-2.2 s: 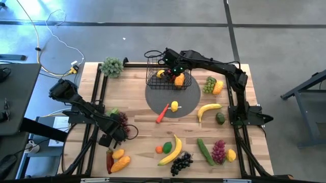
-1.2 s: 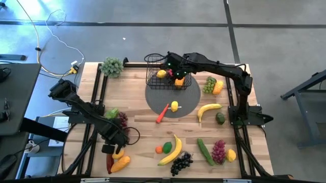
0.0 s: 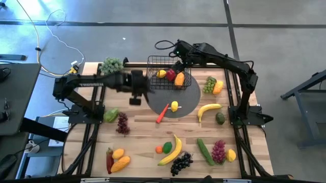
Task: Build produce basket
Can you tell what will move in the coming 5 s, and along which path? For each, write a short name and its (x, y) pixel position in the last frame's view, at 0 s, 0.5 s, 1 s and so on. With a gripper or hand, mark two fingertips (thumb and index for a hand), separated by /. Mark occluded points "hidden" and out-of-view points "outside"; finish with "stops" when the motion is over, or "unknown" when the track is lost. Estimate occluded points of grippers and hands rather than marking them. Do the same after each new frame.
dark purple eggplant: (146, 94) (153, 73) (158, 72) (162, 77) (162, 82) stops
hand on the left: outside (121, 179)/(119, 172) (125, 176)/(126, 168) (131, 175)/(134, 166) (133, 176)/(136, 167) outside outside outside outside outside outside
robot's left gripper: (142, 85)/(142, 89) (148, 63)/(147, 66) (155, 66)/(154, 69) (158, 67)/(156, 71) (159, 66)/(156, 71) (158, 63)/(156, 69) (146, 68)/(146, 75) (135, 74)/(136, 80) stops
robot's right gripper: (180, 66)/(187, 61) (185, 59)/(192, 56) (185, 59)/(192, 55) (186, 60)/(193, 56) (187, 61)/(194, 57) (188, 63)/(195, 59) (192, 72)/(200, 67) (190, 77)/(197, 72) (189, 78)/(197, 74) (209, 85)/(218, 84) (214, 85)/(222, 86)

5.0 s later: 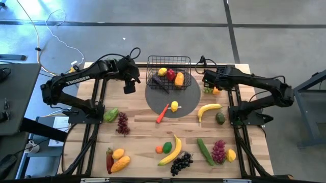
orange corn cob: (218, 87) (218, 87) (218, 88) (218, 89) (219, 88) (209, 75) (196, 60) (184, 60) (178, 68) (176, 75) (174, 80)
robot's left gripper: (135, 74)/(136, 80) (136, 72)/(138, 79) (136, 72)/(138, 79) (136, 72)/(138, 79) (136, 72)/(137, 79) (136, 71)/(137, 78) (131, 67)/(135, 74) (132, 69)/(136, 75) (132, 69)/(136, 75) (132, 69)/(136, 75) (130, 72)/(134, 78)
robot's right gripper: (214, 85)/(222, 86) (215, 85)/(222, 88) (214, 87)/(221, 91) (216, 90)/(221, 93) (217, 91)/(220, 92) (208, 78)/(212, 80) (193, 60)/(196, 60) (181, 64)/(184, 64) (180, 74)/(184, 74) (180, 74)/(186, 74) (180, 72)/(187, 71)

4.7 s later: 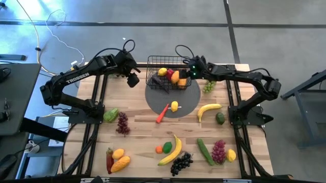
orange carrot: (162, 114) (162, 114) (162, 114) (162, 114) (162, 114) (162, 114) (162, 114) (162, 113) (162, 113) (161, 111) (155, 100)
robot's left gripper: (132, 69)/(136, 75) (130, 78)/(133, 84) (127, 95)/(129, 102) (132, 107)/(135, 114) (145, 105)/(149, 112) (152, 106)/(157, 111) (154, 112)/(158, 117) (157, 112)/(162, 118) (157, 115)/(161, 119) (157, 114)/(158, 116) (149, 102)/(149, 104)
robot's right gripper: (180, 73)/(187, 73) (180, 71)/(186, 70) (179, 74)/(185, 72) (175, 87)/(181, 85) (176, 84)/(183, 82) (179, 80)/(185, 78) (181, 81)/(188, 79) (182, 82)/(189, 80) (183, 84)/(190, 82) stops

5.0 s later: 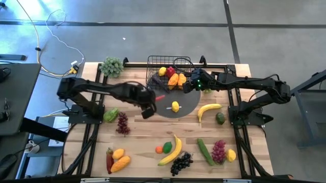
orange carrot: (155, 100) (158, 84) (161, 68) (162, 74) (158, 75) stops
robot's left gripper: (149, 102)/(149, 104) (154, 78)/(155, 79) (156, 69)/(156, 71) (156, 71)/(156, 75) (155, 69)/(154, 74) (153, 66)/(154, 71) (146, 72)/(148, 78) (137, 85)/(139, 90) (137, 93)/(138, 98) stops
robot's right gripper: (183, 85)/(190, 83) (183, 85)/(190, 83) (183, 85)/(190, 83) (183, 85)/(190, 83) (183, 85)/(190, 83) (184, 84)/(190, 82) (177, 87)/(183, 85) (173, 96)/(179, 94) (169, 103)/(175, 101) (171, 105)/(178, 102) (171, 108)/(179, 105)

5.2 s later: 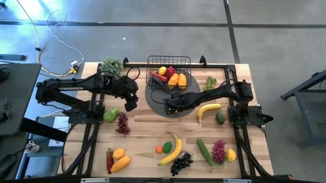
yellow bell pepper: (175, 107) hidden (157, 96) (158, 83) (159, 63) (160, 64) (161, 66) (160, 69) (159, 74) stops
robot's left gripper: (137, 93)/(138, 98) (137, 92)/(138, 98) (135, 87)/(137, 92) (134, 84)/(137, 88) (135, 83)/(137, 88) (135, 84)/(138, 88) (137, 87)/(139, 92) (137, 89)/(140, 96) (130, 93)/(136, 100) (119, 100)/(126, 108) (111, 108)/(118, 115)
robot's right gripper: (172, 108)/(179, 106) (173, 109)/(176, 108) (161, 105)/(163, 104) (157, 86)/(158, 84) (158, 65)/(160, 63) (159, 68)/(161, 66) (161, 68)/(163, 66) (159, 69)/(164, 65) (163, 64)/(168, 60) (162, 69)/(167, 64) (159, 81)/(165, 75)

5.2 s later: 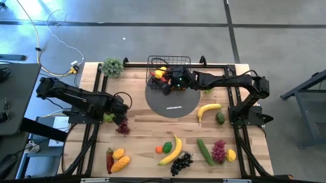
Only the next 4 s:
green cabbage: (111, 115) (111, 115) (110, 115) (110, 114) (115, 109) (120, 105) (130, 98) (142, 90) (155, 81)
robot's left gripper: (111, 108)/(117, 115) (108, 109)/(115, 116) (107, 110)/(113, 118) (108, 111)/(113, 119) (109, 111)/(113, 117) (118, 105)/(122, 111) (134, 95)/(139, 100) (149, 88)/(152, 92) (155, 79)/(159, 84)
robot's right gripper: (159, 83)/(165, 78) (159, 86)/(165, 80) (159, 86)/(165, 80) (159, 86)/(165, 80) (159, 86)/(165, 80) (160, 85)/(165, 80) (160, 83)/(164, 78) (158, 78)/(162, 74) (157, 75)/(159, 71)

